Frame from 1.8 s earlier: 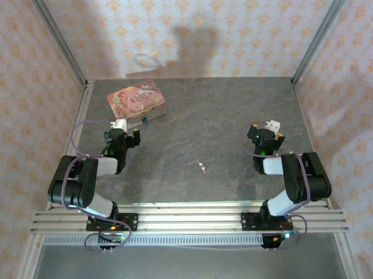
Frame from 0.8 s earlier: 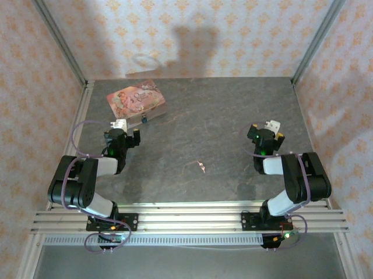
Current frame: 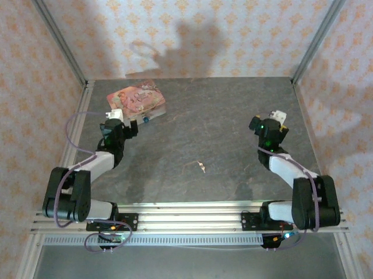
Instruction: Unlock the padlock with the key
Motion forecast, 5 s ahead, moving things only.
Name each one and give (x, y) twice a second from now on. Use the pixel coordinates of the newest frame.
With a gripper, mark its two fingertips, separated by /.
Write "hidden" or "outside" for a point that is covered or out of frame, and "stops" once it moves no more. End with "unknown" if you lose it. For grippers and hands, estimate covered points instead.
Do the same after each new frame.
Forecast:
pink illustrated tin box: (137, 104) (137, 104) (140, 105) (159, 112) (165, 114) (167, 115) stops
small blue padlock: (145, 119) (144, 119) (147, 121) (167, 127) (173, 130) stops
robot's left gripper: (110, 123)/(131, 121) (91, 91)/(110, 82) (111, 91)/(122, 85) (133, 97)/(144, 93) (133, 105)/(145, 100) (135, 128)/(145, 122) (141, 124)/(150, 119) (132, 129)/(144, 124) (134, 161)/(145, 157) stops
robot's right gripper: (259, 118)/(279, 126) (230, 107)/(250, 114) (212, 115)/(231, 121) (207, 117)/(225, 123) (196, 114)/(214, 120) (185, 110)/(197, 113) (187, 114)/(201, 117) (206, 134)/(217, 136) (198, 162)/(204, 161) (198, 162)/(204, 161) (198, 166)/(203, 164)

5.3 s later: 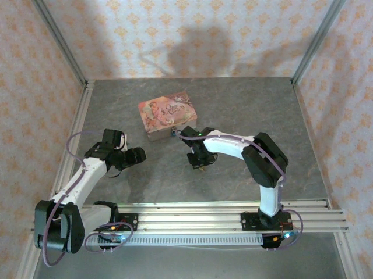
small silver keys on a ring: (201, 167) hidden hidden hidden hidden hidden (167, 142) stops
robot's left gripper: (131, 162)/(144, 157) (131, 162)/(143, 157) (131, 161)/(143, 155) (138, 152)/(148, 148) (150, 137)/(155, 135) (164, 136)/(167, 135) (167, 137)/(169, 136) (168, 137)/(168, 137) (166, 135)/(166, 135) (168, 137)/(168, 137) (169, 139)/(169, 139)
robot's right gripper: (198, 166)/(201, 165) (200, 164)/(200, 164) (200, 161)/(200, 161) (191, 158)/(192, 158) (176, 149)/(176, 149) (170, 146)/(170, 146) (170, 141)/(170, 141) (170, 142)/(171, 142) (177, 142)/(183, 141) (167, 146)/(171, 144) (167, 146)/(167, 146)

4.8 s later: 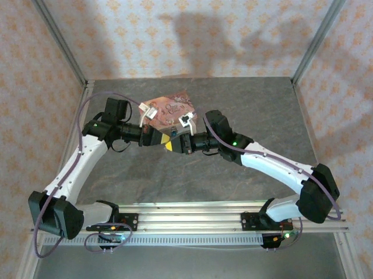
robot's left gripper: (169, 139)/(169, 139) (167, 136)/(169, 137) (160, 133)/(163, 133) (163, 131)/(165, 131) (164, 132)/(165, 132) (165, 133)/(166, 133) (166, 135)/(166, 135) (168, 134)/(168, 134) (169, 137)/(169, 137) (168, 134)/(168, 134) (167, 129)/(169, 130)
robot's right gripper: (167, 146)/(168, 146) (166, 144)/(166, 144) (169, 137)/(169, 137) (167, 137)/(167, 137) (167, 138)/(167, 138) (165, 139)/(165, 139) (166, 140)/(168, 140) (175, 137)/(178, 136) (168, 142)/(171, 141) (167, 140)/(168, 140) (167, 135)/(167, 135)

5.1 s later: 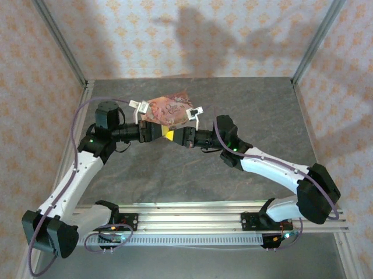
small silver keys on a ring: (166, 135) (168, 131) (168, 130) (167, 130) (166, 130) (166, 133) (166, 133) (166, 133) (168, 133) (169, 134) (174, 139)
robot's left gripper: (166, 128)/(168, 129) (163, 130)/(165, 130) (163, 129)/(165, 129) (163, 130)/(165, 130) (165, 130)/(165, 130) (163, 134)/(163, 135) (164, 131)/(164, 131) (164, 131)/(164, 131) (165, 132)/(165, 132) (165, 132)/(165, 132) (153, 135)/(161, 137)
robot's right gripper: (167, 135)/(167, 134) (170, 133)/(170, 133) (168, 133)/(169, 133) (167, 134)/(167, 134) (165, 133)/(165, 133) (172, 132)/(177, 133) (170, 128)/(175, 128) (166, 131)/(168, 131) (169, 126)/(170, 126) (169, 127)/(169, 127) (179, 131)/(179, 130)

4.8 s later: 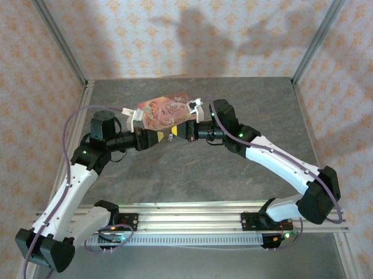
small silver keys on a ring: (171, 136) (179, 143) (180, 145) (178, 140) (177, 136) (176, 135) (175, 135) (167, 142) (156, 154) (147, 152) (148, 146)
robot's left gripper: (159, 134)/(163, 135) (145, 139)/(155, 140) (160, 141)/(168, 142) (172, 143)/(176, 144) (175, 137)/(176, 138) (174, 137)/(175, 137) (174, 137)/(174, 137) (168, 141)/(168, 141) (154, 155)/(154, 155) (145, 151)/(145, 151) (146, 147)/(146, 147)
robot's right gripper: (173, 130)/(173, 130) (184, 138)/(184, 137) (179, 138)/(179, 138) (179, 138)/(179, 138) (178, 130)/(178, 130) (177, 131)/(177, 130) (176, 132)/(176, 131) (173, 133)/(176, 133) (176, 134)/(185, 133) (173, 135)/(184, 134) (169, 134)/(179, 133)

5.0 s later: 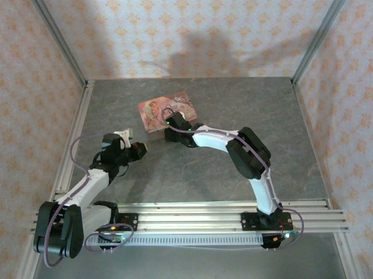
pink illustrated tin box: (168, 115) (168, 115) (177, 120) (185, 123) (185, 122) (185, 121) (184, 118) stops
small silver keys on a ring: (148, 146) (149, 146) (154, 142) (160, 139) (167, 145) (169, 143) (170, 140) (172, 136) stops
robot's left gripper: (146, 147)/(146, 147) (147, 147)/(147, 147) (151, 145)/(151, 145) (157, 137)/(157, 137) (164, 148)/(164, 148) (166, 142)/(166, 142) (167, 142)/(167, 142) (169, 139)/(169, 139) stops
robot's right gripper: (169, 134)/(179, 133) (170, 135)/(176, 134) (176, 140)/(179, 139) (180, 143)/(183, 143) (181, 141)/(184, 141) (177, 140)/(180, 140) (173, 135)/(176, 136) (172, 133)/(175, 135) stops

